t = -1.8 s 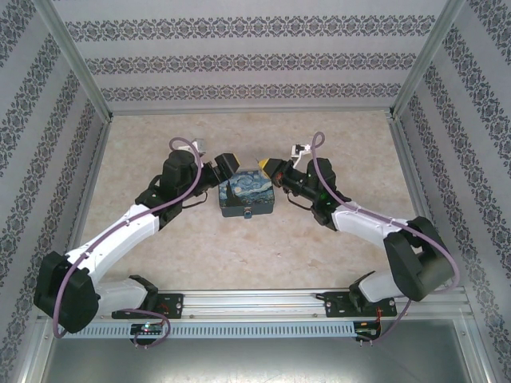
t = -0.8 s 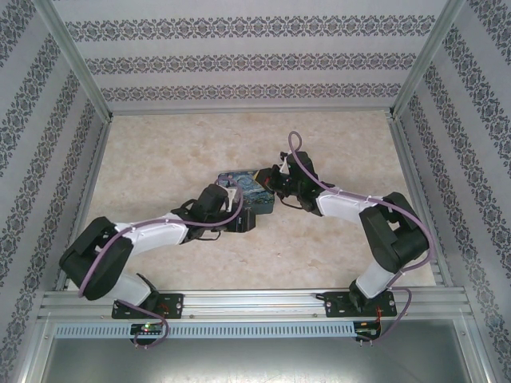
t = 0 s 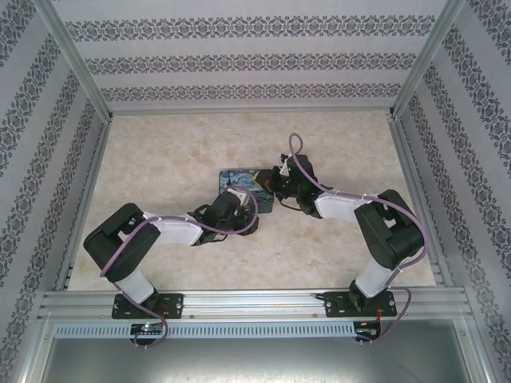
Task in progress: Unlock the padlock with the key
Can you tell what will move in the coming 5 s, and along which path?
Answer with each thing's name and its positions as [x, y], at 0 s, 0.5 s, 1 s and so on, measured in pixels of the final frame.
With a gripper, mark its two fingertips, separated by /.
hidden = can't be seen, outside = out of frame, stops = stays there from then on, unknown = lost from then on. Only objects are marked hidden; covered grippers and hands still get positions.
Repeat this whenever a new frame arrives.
robot's left gripper: [242, 218]/[256, 221] [243, 214]/[257, 217] [245, 212]/[259, 214] [247, 209]/[261, 209] [249, 210]/[262, 209] [251, 209]/[260, 206] [251, 209]/[259, 206] [252, 208]/[259, 205] [252, 208]/[258, 204] [252, 207]/[261, 201] [252, 205]/[260, 199]

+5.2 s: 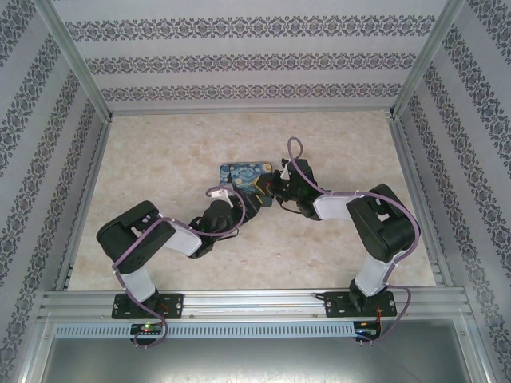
Starry Night tin box: [246, 185] [246, 185] [246, 185] [247, 184] [248, 183] [247, 184] [249, 186] [253, 188] [256, 187] stops
robot's right gripper: [255, 183]/[255, 183] [255, 182]/[255, 183] [255, 183]/[255, 183] [256, 182]/[256, 182] [256, 181]/[256, 181] [268, 178]/[268, 178] [278, 205]/[278, 205] [274, 223]/[275, 224] [272, 220]/[272, 220] [269, 216]/[269, 216] [267, 213]/[267, 213]

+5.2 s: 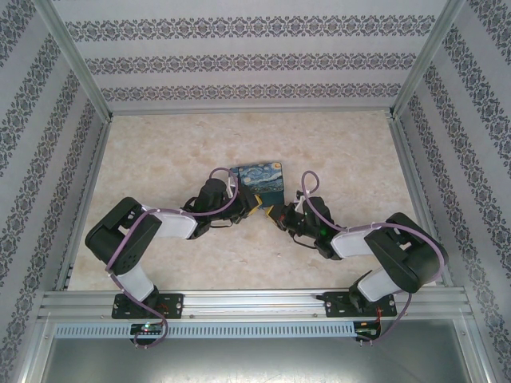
robot's right gripper: [267, 212]/[267, 212] [268, 210]/[268, 210] [266, 208]/[267, 208] [267, 208]/[267, 209] [270, 212]/[270, 212] [270, 211]/[270, 211] [268, 208]/[268, 208] [266, 209]/[266, 209] [266, 208]/[266, 208] [266, 208]/[266, 208] [268, 201]/[268, 202]

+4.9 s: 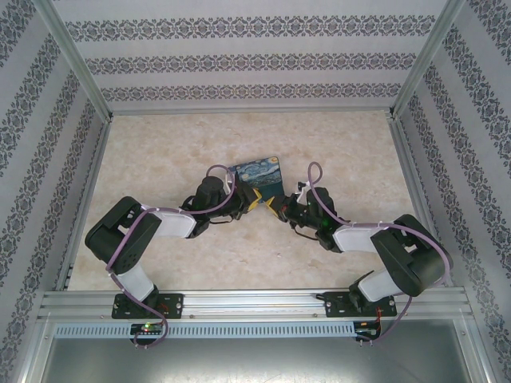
robot's right gripper: [267, 203]/[268, 203] [268, 200]/[268, 200] [266, 196]/[266, 196] [264, 191]/[264, 192] [262, 191]/[262, 192] [268, 190]/[270, 197] [269, 195]/[272, 203] [266, 202]/[268, 206] [264, 201]/[264, 202] [266, 200]/[269, 207] [267, 209]/[276, 213]

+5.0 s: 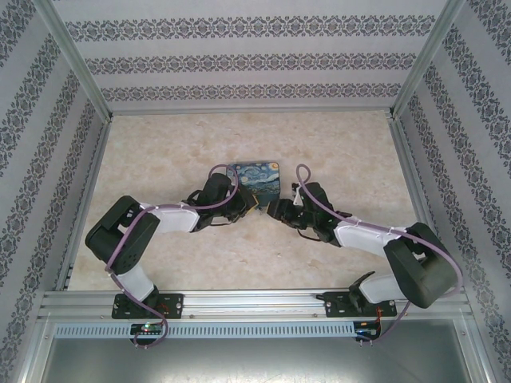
robot's left gripper: [256, 205]/[257, 204] [256, 207]/[257, 206] [257, 208]/[258, 207] [257, 207]/[258, 206] [258, 205]/[259, 204] [257, 209]/[258, 208] [248, 213]/[255, 208] [242, 216]/[257, 207] [231, 195]/[249, 185] [227, 194]/[245, 183] [227, 196]/[245, 185]
robot's right gripper: [267, 209]/[276, 213] [260, 221]/[273, 217] [261, 220]/[273, 215] [259, 214]/[264, 212] [261, 213]/[264, 212] [264, 209]/[275, 210] [258, 205]/[268, 210] [263, 187]/[272, 193] [261, 202]/[271, 204] [257, 203]/[266, 205] [255, 206]/[262, 207]

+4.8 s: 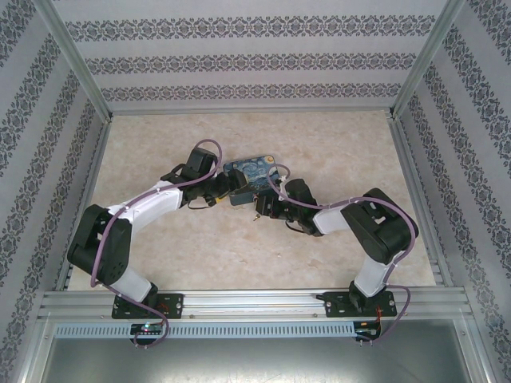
small blue padlock: [258, 204] [255, 205] [254, 204] [253, 204] [252, 203] [252, 203] [251, 203] [247, 201] stops
small silver keys: [257, 217] [252, 216] [249, 215] [248, 215] [247, 215] [247, 215] [245, 214] [238, 209] stops
robot's left gripper: [227, 195]/[245, 184] [225, 196]/[243, 184] [225, 195]/[244, 184] [225, 194]/[243, 184] [225, 195]/[243, 184] [225, 195]/[243, 184] [225, 194]/[243, 184] [219, 189]/[239, 180] [214, 187]/[236, 180] stops
robot's right gripper: [256, 204]/[264, 206] [259, 208]/[261, 209] [259, 209]/[264, 210] [255, 206]/[260, 207] [252, 205]/[257, 206] [251, 206]/[256, 206] [253, 207]/[256, 208] [254, 209]/[255, 209] [249, 206]/[256, 208] [243, 201]/[251, 205] [247, 201]/[251, 204]

